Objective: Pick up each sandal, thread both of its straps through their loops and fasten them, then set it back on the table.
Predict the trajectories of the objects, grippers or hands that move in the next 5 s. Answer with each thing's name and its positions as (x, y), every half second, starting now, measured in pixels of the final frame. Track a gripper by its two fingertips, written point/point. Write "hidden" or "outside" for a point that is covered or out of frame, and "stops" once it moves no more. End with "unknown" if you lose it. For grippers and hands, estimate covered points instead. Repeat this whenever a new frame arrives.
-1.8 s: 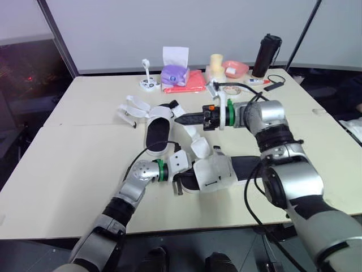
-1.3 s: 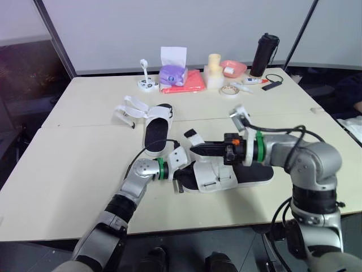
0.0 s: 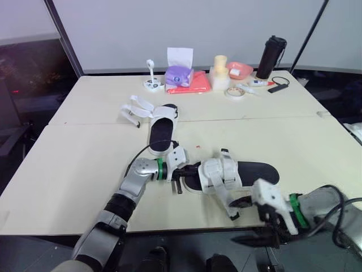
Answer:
right gripper: (231, 240)/(228, 205) (224, 215)/(231, 192) (208, 209)/(222, 194) (211, 206)/(214, 201) (203, 183)/(207, 181) (198, 165)/(202, 164) (199, 168)/(203, 167) (202, 171)/(207, 168) (205, 174)/(212, 169) (214, 181)/(219, 168) (222, 188)/(227, 167)

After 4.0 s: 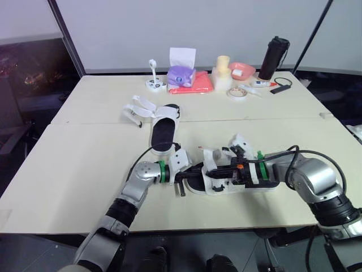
white and black sandal: (230, 176) (232, 176) (233, 177) (234, 177) (234, 177) (232, 174) (232, 173) (233, 175) (235, 177) (236, 179) (236, 181)
right gripper: (205, 174)/(212, 169) (214, 181)/(219, 168) (222, 188)/(227, 167) (231, 195)/(234, 166) (227, 218)/(236, 196) (217, 209)/(227, 189) (212, 209)/(222, 189) (212, 205)/(217, 191) (213, 201)/(213, 196) (221, 221)/(221, 216) (233, 243)/(235, 239)

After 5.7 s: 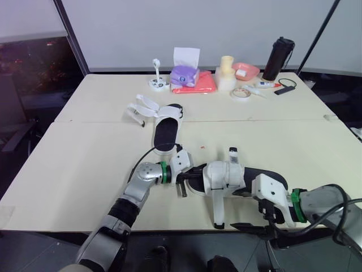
right gripper: (230, 224)/(232, 193) (225, 227)/(226, 194) (230, 235)/(230, 202) (223, 233)/(225, 208) (207, 224)/(214, 214) (206, 207)/(212, 199) (206, 189)/(210, 184) (204, 177)/(208, 169) (204, 168)/(209, 159) (205, 163)/(209, 154) (206, 161)/(211, 155)

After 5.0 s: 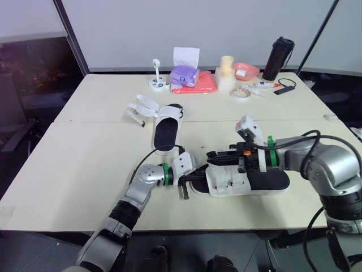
white and black sandal: (238, 178) (238, 178) (237, 178) (237, 177) (237, 177) (237, 177) (232, 176) (228, 178) (226, 179) (245, 152) (259, 136)
white and black sandal: (166, 128) (166, 128) (166, 128) (166, 128) (166, 128) (166, 128) (158, 128) stops
left gripper: (209, 173)/(209, 178) (209, 175)/(209, 179) (208, 175)/(208, 180) (208, 176)/(208, 180) (208, 176)/(208, 181) (205, 176)/(205, 180) (195, 167)/(194, 169) (187, 160)/(187, 162) (182, 157)/(182, 159) (182, 154)/(182, 156) (178, 145)/(180, 149)
right gripper: (206, 161)/(211, 155) (206, 160)/(210, 155) (208, 157)/(210, 152) (212, 155)/(215, 146) (215, 153)/(222, 139) (229, 133)/(238, 115) (244, 162)/(246, 142) (220, 170)/(218, 158) (206, 170)/(204, 164) (234, 139)/(233, 132) (247, 128)/(250, 117)

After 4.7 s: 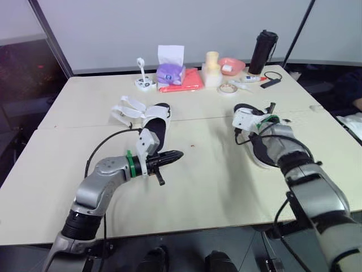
white and black sandal: (157, 128) (157, 128) (157, 128) (157, 128) (157, 128) (157, 128) (158, 127) (167, 134) (187, 154) (184, 174) (185, 177)
left gripper: (183, 152)/(183, 155) (174, 140)/(178, 145) (164, 127)/(174, 135) (157, 113)/(168, 124) (156, 104)/(164, 118) (159, 108)/(162, 118) (161, 110)/(162, 117) (173, 120)/(172, 125) (196, 141)/(192, 147) (192, 162)/(188, 166) (189, 157)/(183, 171)
right gripper: (252, 118)/(253, 111) (243, 134)/(249, 122) (233, 150)/(245, 132) (217, 163)/(231, 141) (201, 170)/(215, 148) (203, 172)/(217, 150) (204, 170)/(219, 149) (210, 164)/(225, 144) (223, 153)/(241, 133) (223, 154)/(239, 134) (223, 159)/(238, 139)

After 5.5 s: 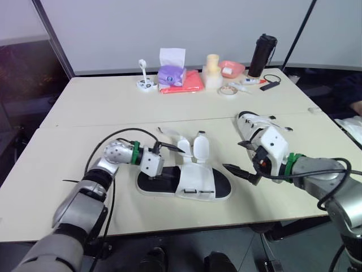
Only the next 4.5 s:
left gripper: (186, 152)/(177, 177) (163, 144)/(164, 165) (163, 139)/(173, 151) (165, 135)/(175, 146) (166, 134)/(176, 144) (175, 141)/(181, 142) (189, 125)/(192, 123) (190, 126)/(192, 125) (207, 160)/(206, 162) (217, 181)/(215, 184)
right gripper: (222, 164)/(237, 143) (219, 175)/(229, 158) (218, 180)/(218, 183) (212, 182)/(213, 186) (207, 178)/(208, 183) (207, 180)/(208, 184) (208, 180)/(209, 185) stops

